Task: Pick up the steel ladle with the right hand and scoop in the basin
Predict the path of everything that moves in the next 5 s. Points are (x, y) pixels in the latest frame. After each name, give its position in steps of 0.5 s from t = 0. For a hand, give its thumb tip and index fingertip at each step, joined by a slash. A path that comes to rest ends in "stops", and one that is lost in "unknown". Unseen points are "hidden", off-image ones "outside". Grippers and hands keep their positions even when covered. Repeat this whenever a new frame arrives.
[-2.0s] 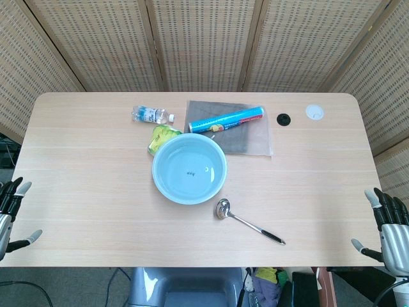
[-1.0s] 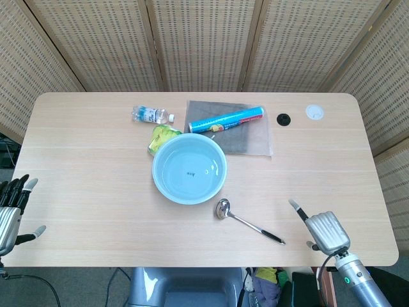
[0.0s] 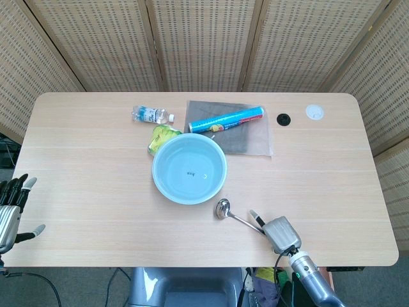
steel ladle with black handle: (247, 223) (249, 221) (251, 216) (251, 216) (251, 216) (251, 216) (251, 216) (251, 216) (251, 215) (252, 213) (268, 202)
right robot hand: (271, 244)/(251, 210) (273, 237)/(255, 202) (281, 224)/(264, 186) (273, 228)/(266, 208) (270, 227)/(266, 211) (269, 226)/(267, 213) (268, 225)/(268, 213) (267, 223)/(267, 215) (268, 220)/(267, 215) (271, 216)/(269, 210) (289, 204)/(287, 198)

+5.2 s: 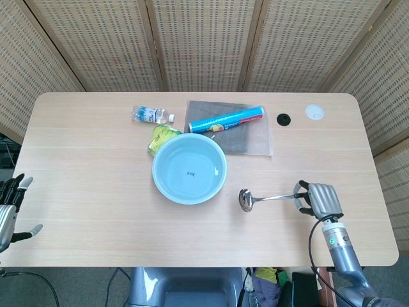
steel ladle with black handle: (275, 198) (264, 173) (221, 157) (219, 150) (218, 149) (215, 151) (208, 162) (214, 168) (219, 163) (223, 154) (224, 151)
left robot hand: (42, 225)/(33, 178) (44, 224)/(35, 177) (42, 220)/(32, 173) (40, 218)/(29, 171) (42, 217)/(31, 171) (41, 216)/(30, 170) (42, 217)/(32, 171) stops
right robot hand: (297, 200)/(295, 193) (288, 170)/(286, 164) (242, 153)/(240, 146) (233, 147)/(231, 141) (226, 149)/(223, 142) (219, 152)/(216, 144) (212, 162)/(209, 155) (224, 165)/(221, 159) (233, 159)/(230, 153) (240, 150)/(238, 144) (240, 148)/(237, 142)

